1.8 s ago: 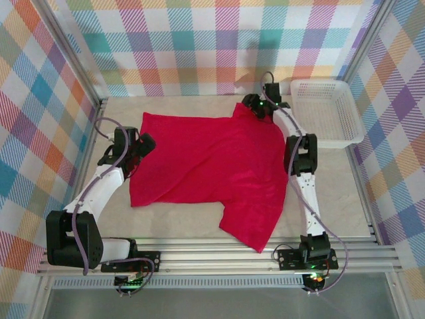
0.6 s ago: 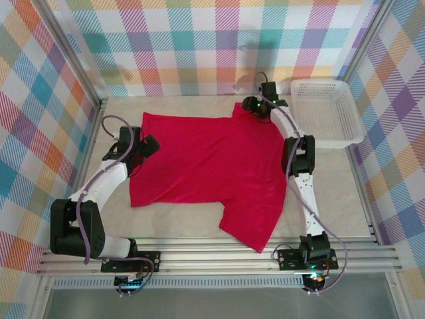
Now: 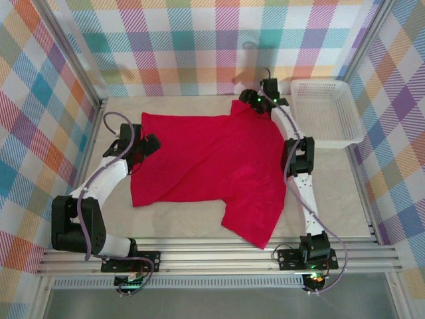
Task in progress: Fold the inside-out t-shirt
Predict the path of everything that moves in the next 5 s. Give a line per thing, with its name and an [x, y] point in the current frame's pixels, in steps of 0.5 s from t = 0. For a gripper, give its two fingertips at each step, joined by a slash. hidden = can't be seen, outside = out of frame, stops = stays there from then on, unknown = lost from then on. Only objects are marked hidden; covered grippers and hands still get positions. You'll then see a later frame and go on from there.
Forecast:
red t-shirt: [218, 164] [218, 163] [218, 156] [220, 148] [220, 148] [220, 148] [220, 148] [219, 149] [218, 152] [216, 154] [215, 155]
robot's left gripper: [136, 154]/[154, 143] [147, 158]/[163, 147] [146, 139]/[160, 129] [143, 139]/[156, 130] [130, 185]/[139, 178] [133, 188]/[139, 181] [128, 173]/[128, 173] [127, 173]/[127, 173] [119, 172]/[119, 172] [120, 178]/[120, 178] [126, 174]/[126, 174]
robot's right gripper: [242, 97]/[252, 104] [242, 120]/[256, 129] [255, 126]/[269, 136] [255, 126]/[270, 136] [253, 161]/[268, 167] [260, 189]/[276, 194] [256, 215]/[268, 218] [260, 220]/[260, 220] [278, 211]/[278, 211] [279, 208]/[279, 208] [274, 200]/[274, 200]

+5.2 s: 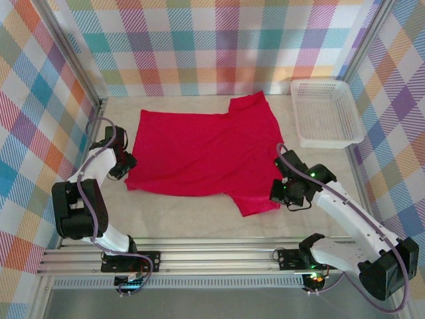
robot's left gripper: [122, 174]/[129, 168] [121, 186]/[130, 179] [122, 200]/[133, 190] [121, 186]/[121, 186] [113, 183]/[113, 183] [117, 171]/[117, 171] [123, 163]/[123, 163] [117, 156]/[132, 149] [139, 176]/[154, 169] stops
robot's right gripper: [277, 198]/[277, 198] [272, 196]/[272, 196] [273, 195]/[273, 195] [279, 194]/[279, 195] [292, 198]/[292, 198] [275, 155]/[275, 155] [268, 135]/[268, 135] [257, 130]/[266, 133] [243, 166]/[252, 170] [245, 166]/[246, 166] [229, 135]/[231, 135]

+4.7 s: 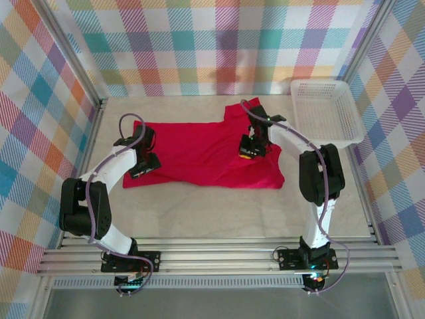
red t-shirt: [209, 150] [209, 150] [209, 150] [209, 150] [207, 152] [206, 154] [204, 156] [203, 156] [202, 159] [202, 161] [201, 163]
robot's left gripper: [138, 173]/[153, 167] [137, 171]/[152, 164] [129, 184]/[140, 176] [126, 191]/[136, 181] [124, 184]/[124, 184] [119, 185]/[119, 185] [120, 182]/[120, 182] [115, 182]/[115, 182] [114, 187]/[115, 187] [116, 168]/[129, 159] [156, 160]/[168, 155]
robot's right gripper: [242, 156]/[243, 156] [216, 124]/[228, 128] [236, 148]/[252, 152] [247, 171]/[263, 177] [257, 175]/[272, 182] [266, 183]/[281, 191] [263, 174]/[278, 181] [256, 180]/[269, 189] [264, 185]/[278, 193] [251, 150]/[265, 158] [242, 157]/[255, 166]

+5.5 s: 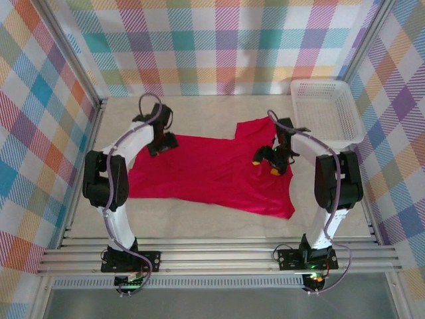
red t-shirt: [217, 170] [217, 170] [218, 170] [218, 169] [218, 168] [218, 168] [218, 167] [214, 167] [210, 171] [209, 177] [208, 178]
robot's left gripper: [158, 153]/[171, 147] [141, 135]/[153, 129] [142, 138]/[153, 132] [146, 133]/[150, 132] [140, 130]/[152, 125] [144, 127]/[151, 124] [149, 127]/[149, 127] [137, 116]/[138, 116] [132, 141]/[132, 141] [129, 151]/[129, 151] [121, 164]/[135, 158]
robot's right gripper: [255, 163]/[270, 171] [257, 117]/[273, 122] [260, 116]/[275, 120] [261, 118]/[262, 118] [262, 108]/[262, 108] [261, 106]/[261, 106] [261, 108]/[261, 108] [264, 111]/[264, 111] [264, 148]/[264, 148] [267, 171]/[267, 171] [266, 186]/[271, 189]

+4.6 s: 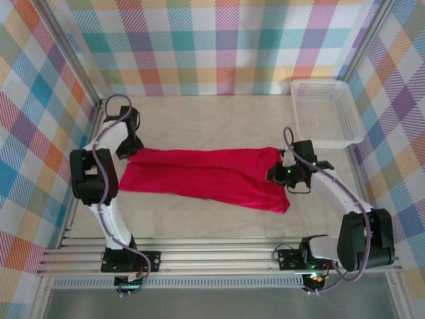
robot's left gripper: [128, 156]/[128, 156] [120, 160]/[136, 153] [135, 157]/[151, 151] [136, 157]/[151, 151] [135, 156]/[150, 150] [136, 156]/[151, 149] [134, 160]/[145, 151] [151, 161]/[161, 152] [143, 160]/[154, 151] [138, 159]/[150, 150] [139, 159]/[150, 150]
robot's right gripper: [267, 177]/[267, 177] [266, 178]/[271, 181] [250, 160]/[260, 163] [245, 162]/[246, 162] [227, 193]/[230, 193] [246, 172]/[258, 176] [267, 169]/[277, 177] [246, 174]/[257, 183] [252, 174]/[268, 185] [265, 177]/[284, 187] [264, 181]/[271, 183]

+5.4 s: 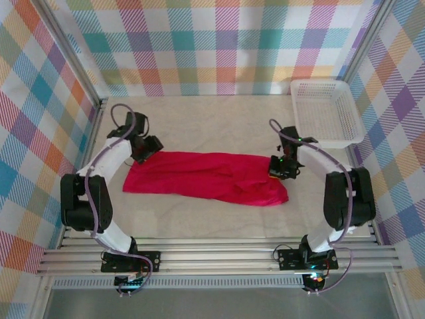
red t-shirt: [207, 177] [218, 175] [207, 174] [196, 173] [187, 171] [181, 171] [182, 172] [183, 174] [185, 175] [182, 173] [178, 168]
robot's left gripper: [147, 157]/[159, 149] [167, 163]/[178, 156] [155, 154]/[166, 146] [137, 162]/[144, 150] [127, 160]/[135, 148] [152, 165]/[162, 157] [166, 174]/[169, 172] [147, 187]/[150, 185] [146, 166]/[157, 159] [160, 160]/[161, 159] [157, 136]/[163, 133]
robot's right gripper: [273, 176]/[274, 176] [282, 166]/[282, 166] [251, 152]/[251, 152] [191, 145]/[191, 145] [157, 158]/[171, 159] [194, 153]/[199, 153] [201, 166]/[205, 167] [215, 177]/[219, 178] [208, 168]/[213, 169] [205, 168]/[211, 170] [204, 187]/[208, 188]

